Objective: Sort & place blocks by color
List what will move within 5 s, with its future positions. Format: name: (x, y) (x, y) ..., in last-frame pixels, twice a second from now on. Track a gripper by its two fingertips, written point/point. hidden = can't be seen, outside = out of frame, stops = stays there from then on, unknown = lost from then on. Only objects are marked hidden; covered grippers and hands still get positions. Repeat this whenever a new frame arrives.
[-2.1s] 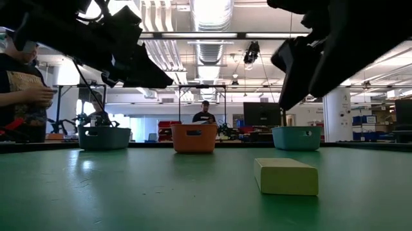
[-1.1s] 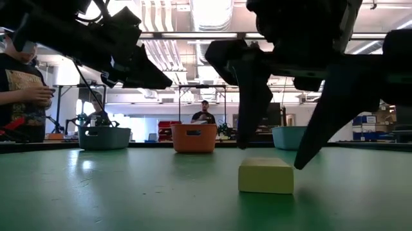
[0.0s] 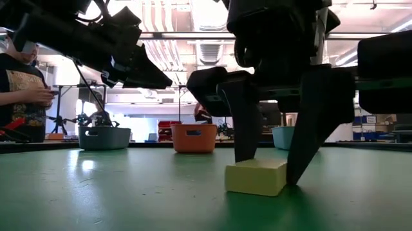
yellow block: (256, 177) (240, 156) (241, 89) (272, 115) hidden hidden hidden hidden hidden hidden hidden
robot's left gripper: (164, 84)/(169, 81) (164, 84)/(169, 81) (164, 84)/(169, 81) (164, 84)/(169, 81) (164, 85)/(169, 82) (161, 79)/(163, 78) (133, 58)/(130, 55) (106, 58)/(102, 53) (96, 56)/(92, 51) (96, 60)/(92, 55) (97, 61)/(92, 56)
robot's right gripper: (284, 184)/(244, 177) (269, 156)/(245, 155) (255, 90)/(248, 90) (276, 112)/(279, 110) (288, 125)/(294, 123) (276, 107)/(283, 107) (271, 69)/(269, 74) (298, 63)/(294, 67) (313, 61)/(308, 64) (320, 62)/(314, 65) (326, 65)/(319, 68)

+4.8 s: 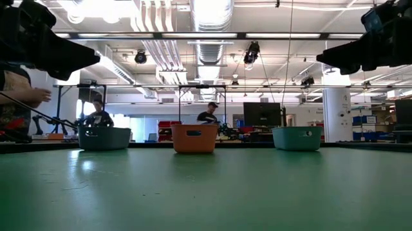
robot's right gripper: (323, 64)/(317, 67) (326, 65)/(320, 67) (326, 69)/(320, 71) (325, 70)/(319, 69) (325, 72)/(319, 70) (325, 72)/(319, 71) (326, 74)/(320, 75) stops

